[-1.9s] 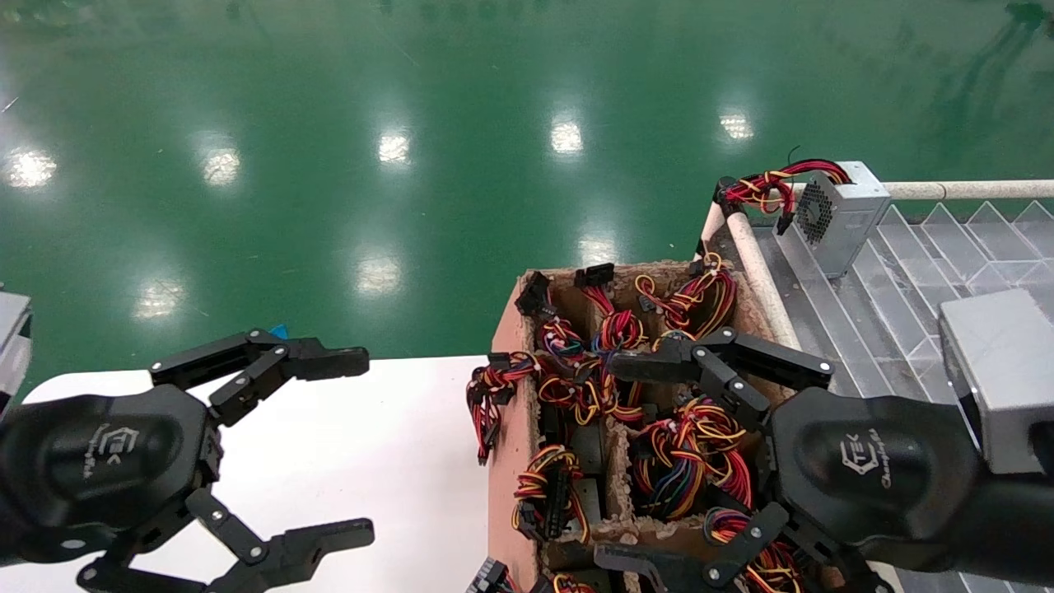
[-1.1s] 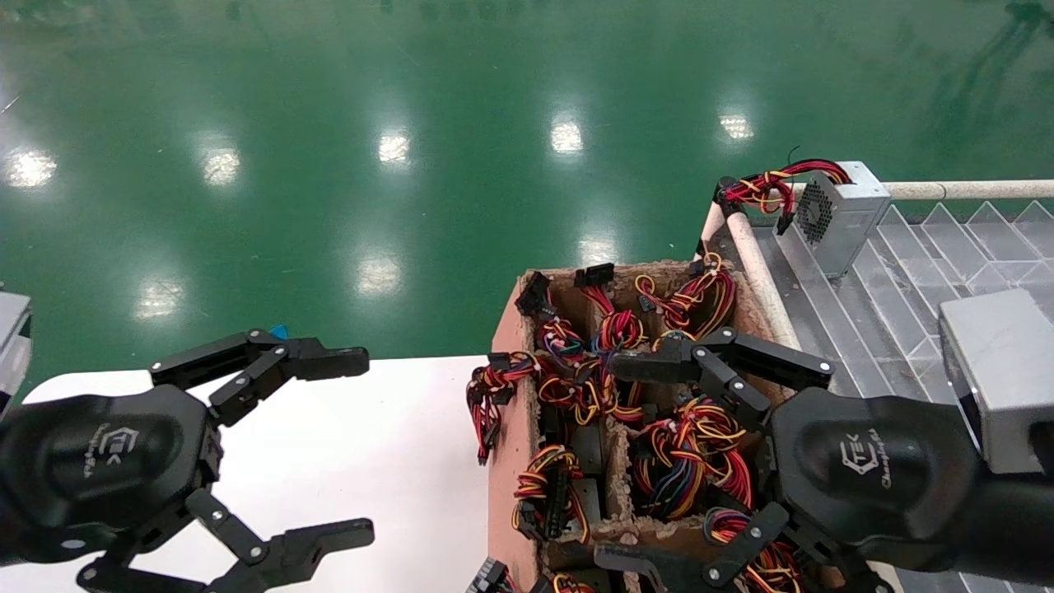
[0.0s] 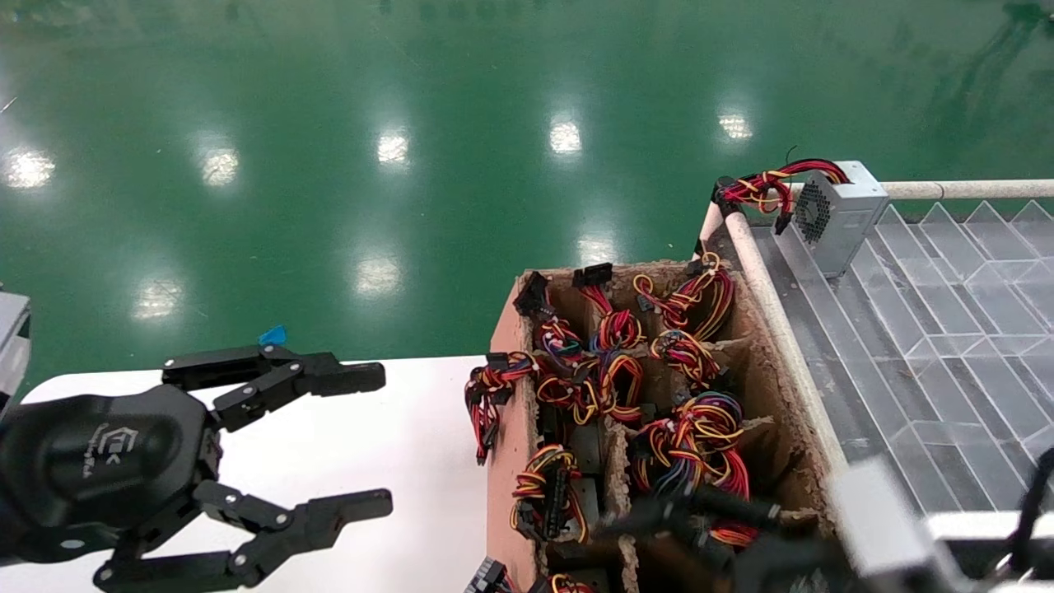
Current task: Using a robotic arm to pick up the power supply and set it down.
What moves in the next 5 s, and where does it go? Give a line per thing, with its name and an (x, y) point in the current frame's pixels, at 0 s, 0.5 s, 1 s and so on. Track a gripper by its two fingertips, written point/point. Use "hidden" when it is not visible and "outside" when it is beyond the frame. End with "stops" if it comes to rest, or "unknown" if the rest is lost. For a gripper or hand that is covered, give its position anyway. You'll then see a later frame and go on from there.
grey power supply with coloured cables: (563, 585) (563, 585) (560, 585) (557, 588) (573, 577) (612, 522) (689, 333) (831, 242) (909, 248) (887, 237) (855, 233)
left gripper: (382, 377)/(389, 502) (397, 407)/(402, 461) (399, 425)/(399, 441) stops
right gripper: (598, 525)/(596, 591) (593, 565)/(590, 591) (553, 591)/(558, 591) (553, 591)/(557, 591) (587, 560)/(592, 575) (653, 418)/(657, 442) (797, 155)/(803, 182) (957, 41)/(963, 67) (1019, 60)/(1024, 84) (985, 71)/(989, 93) (933, 81)/(935, 102)

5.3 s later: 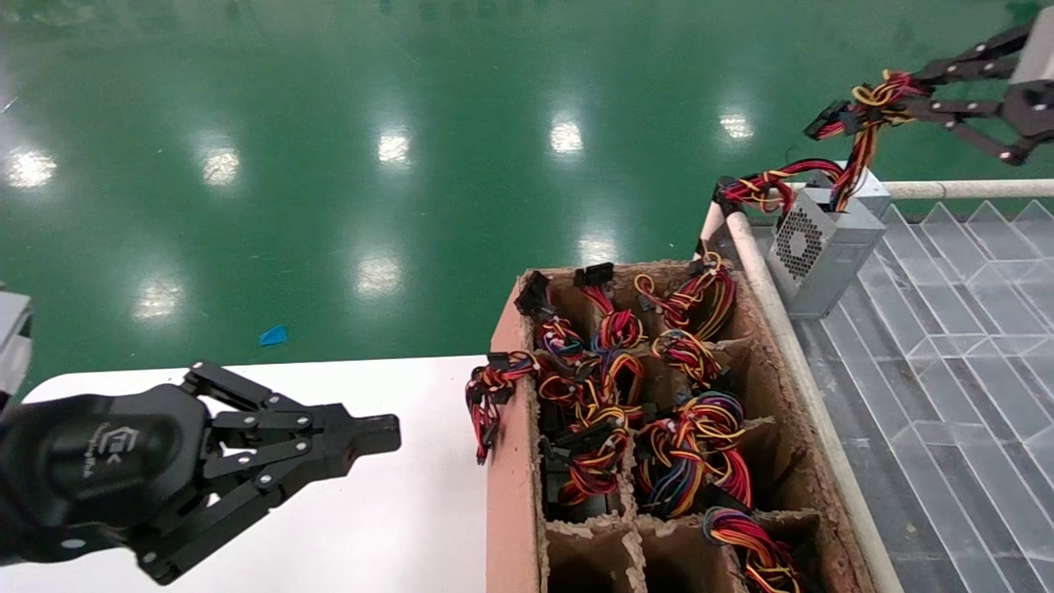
grey power supply with coloured cables: (830, 236) (804, 221) (795, 203) stops
left gripper: (399, 425)/(399, 441) (399, 425)/(399, 441) (399, 425)/(399, 441) (399, 425)/(399, 441) (399, 425)/(399, 441) (399, 425)/(399, 441) (399, 425)/(399, 441) (399, 424)/(399, 442) (397, 416)/(400, 451) (389, 389)/(396, 485) (374, 369)/(381, 518)
right gripper: (889, 86)/(891, 105) (832, 75)/(831, 90) (825, 71)/(823, 86) (812, 77)/(809, 93) (814, 46)/(808, 73) (816, 14)/(807, 54) (794, 8)/(767, 76) (749, 32)/(696, 139) (690, 125)/(642, 234) (642, 243)/(613, 381) (616, 356)/(598, 540)

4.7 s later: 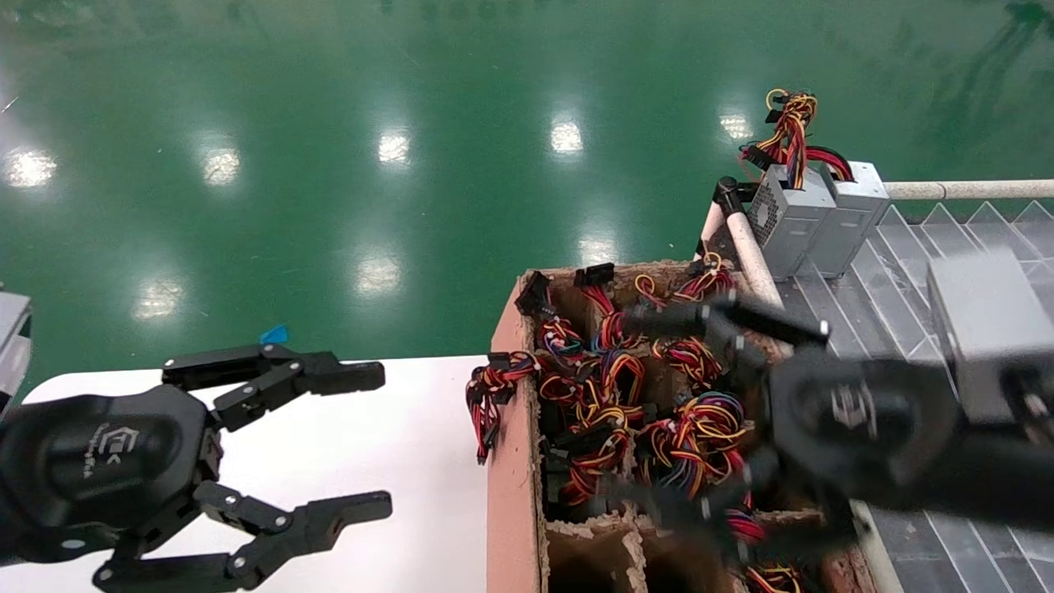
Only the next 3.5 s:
left gripper: (382, 376)/(389, 506) (367, 362)/(374, 529) stops
right gripper: (624, 320)/(599, 488) (609, 387)/(596, 586) (612, 375)/(596, 569) (611, 368)/(596, 560) stops

